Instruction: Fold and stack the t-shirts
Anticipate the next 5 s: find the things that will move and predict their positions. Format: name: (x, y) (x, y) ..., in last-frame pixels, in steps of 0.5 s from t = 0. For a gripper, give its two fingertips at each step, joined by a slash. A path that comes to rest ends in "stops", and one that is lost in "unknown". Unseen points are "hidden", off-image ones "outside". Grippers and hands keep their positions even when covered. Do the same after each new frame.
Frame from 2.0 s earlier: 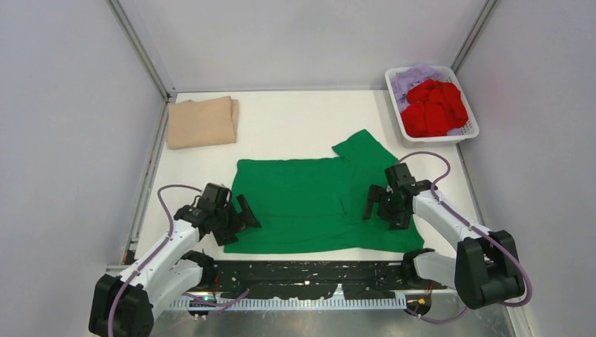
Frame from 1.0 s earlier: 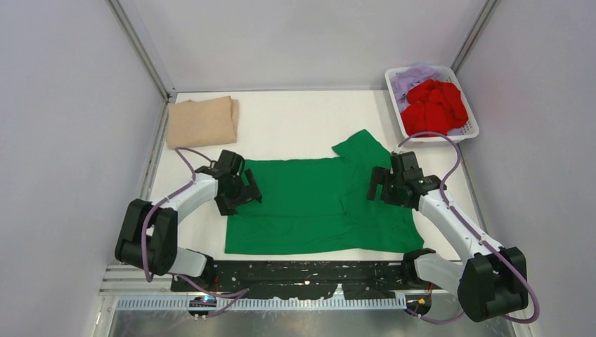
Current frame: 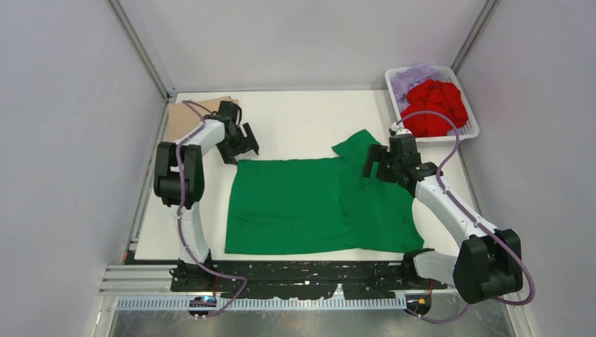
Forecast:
green t-shirt: (326, 202) (326, 202) (326, 202) (326, 202) (326, 202) (326, 202) (325, 207) (324, 213) (323, 218) stops
robot's left gripper: (238, 163)/(257, 153) (244, 163)/(254, 158) (248, 162)/(249, 162) (249, 163)/(249, 163) (249, 162)/(250, 161) (251, 162)/(251, 162) (250, 167)/(251, 167) (245, 178)/(246, 178) (246, 197)/(247, 197) (224, 216)/(249, 211) (252, 203)/(274, 197)
robot's right gripper: (364, 170)/(390, 175) (364, 170)/(389, 175) (358, 155)/(384, 159) (342, 124)/(366, 126) (349, 133)/(365, 135) (365, 144)/(366, 144) (373, 153)/(374, 153) (381, 175)/(383, 175) (388, 201)/(390, 201) (370, 234)/(390, 232) (360, 198)/(387, 202)

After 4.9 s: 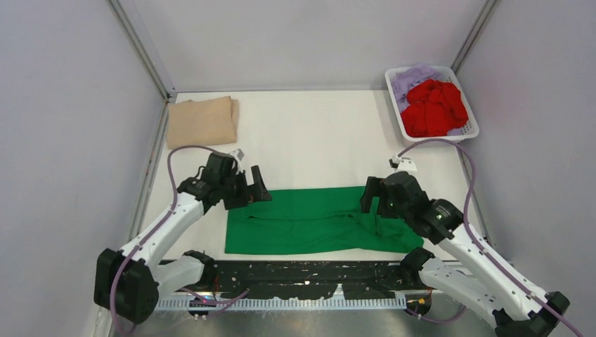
green t-shirt: (322, 220) (322, 220) (320, 220) (318, 219) (304, 196) (310, 180) stops
robot's left gripper: (247, 204)/(270, 198) (251, 217)/(274, 210) (239, 216)/(264, 210) (254, 216)/(277, 210) (261, 219)/(282, 212) (305, 223)/(326, 219) (303, 226)/(326, 227) (266, 246)/(288, 249) (280, 254)/(291, 255) (284, 255)/(285, 255) (280, 255)/(281, 255)
robot's right gripper: (361, 202)/(389, 205) (345, 209)/(369, 212) (348, 228)/(369, 226) (353, 215)/(375, 226) (334, 153)/(354, 165) (306, 115)/(322, 128) (307, 121)/(326, 131) (335, 173)/(359, 177) (336, 228)/(359, 228) (341, 256)/(356, 256) (343, 259)/(344, 260)

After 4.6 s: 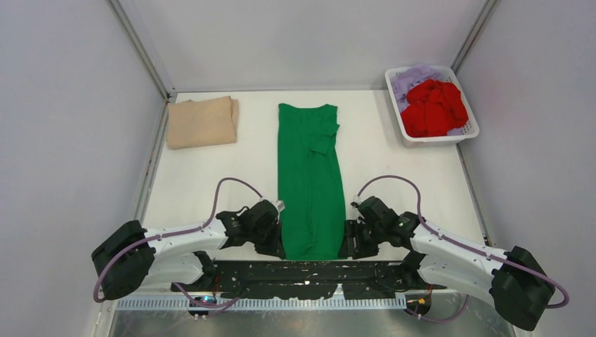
green t-shirt: (311, 182) (310, 178) (308, 175) (307, 163) (307, 159) (307, 156) (307, 155) (307, 155) (307, 155) (307, 157) (304, 181)
robot's left gripper: (283, 255)/(284, 255) (277, 255)/(278, 255) (280, 230)/(281, 230) (279, 194)/(280, 194) (283, 171)/(284, 170) (282, 164)/(283, 163) (267, 160)/(290, 155) (261, 198)/(283, 192) (275, 198)/(284, 195) (279, 200)/(279, 200) (273, 215)/(274, 215)
robot's right gripper: (339, 257)/(352, 257) (342, 259)/(343, 259) (331, 240)/(332, 240) (330, 201)/(331, 201) (331, 172)/(332, 172) (331, 164)/(332, 164) (324, 148)/(341, 156) (330, 185)/(349, 190) (330, 198)/(343, 201) (333, 203)/(334, 203) (338, 220)/(338, 219)

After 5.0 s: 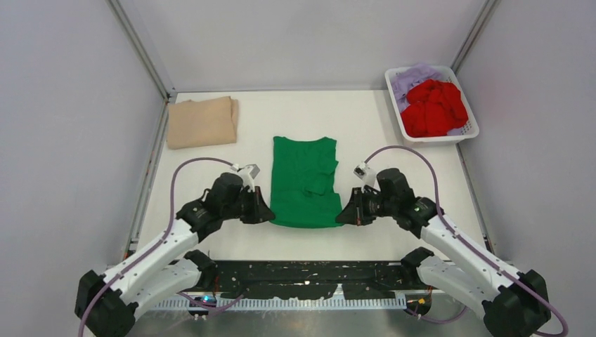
green t-shirt: (304, 183) (302, 177) (300, 172) (301, 168) (302, 165) (302, 164) (302, 164) (304, 169) (306, 174) stops
robot's left gripper: (273, 215)/(273, 215) (263, 190)/(263, 190) (266, 164)/(267, 164) (273, 147)/(273, 147) (279, 139)/(287, 136) (279, 139)/(299, 131) (292, 144)/(309, 131) (286, 160)/(304, 146) (278, 169)/(300, 158) (267, 176)/(289, 168) (276, 176)/(291, 171)
robot's right gripper: (338, 220)/(339, 220) (333, 197)/(334, 197) (334, 172)/(335, 173) (335, 161)/(336, 161) (337, 151)/(341, 155) (333, 148)/(349, 156) (313, 150)/(329, 158) (315, 148)/(332, 155) (314, 153)/(330, 155) (312, 180)/(328, 184) (313, 180)/(329, 184)

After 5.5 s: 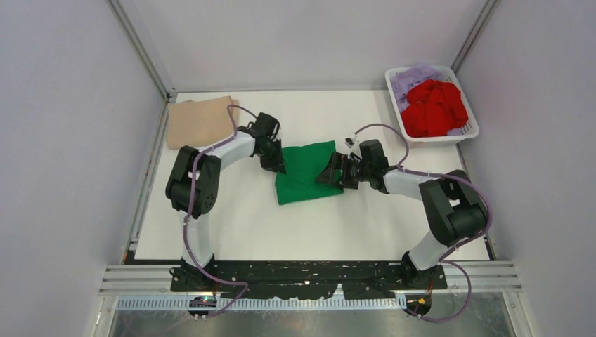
green t-shirt: (308, 173) (267, 138) (232, 116) (220, 107) (210, 107) (205, 112) stops
robot's left gripper: (282, 171)/(283, 171) (249, 124)/(250, 124) (214, 95)/(215, 95) (201, 93)/(203, 93) (188, 96)/(189, 96) (176, 95)/(189, 96) (173, 97)/(199, 91) (215, 108)/(231, 93) (228, 122)/(238, 105) (223, 101)/(243, 90) (235, 184)/(258, 180)
robot's right gripper: (318, 181)/(334, 184) (350, 169)/(370, 176) (372, 166)/(396, 175) (377, 170)/(401, 179) (378, 173)/(403, 183) (380, 174)/(405, 183) (383, 169)/(408, 179) (381, 167)/(406, 176) (380, 169)/(405, 178) (383, 167)/(408, 177) (383, 178)/(407, 188)

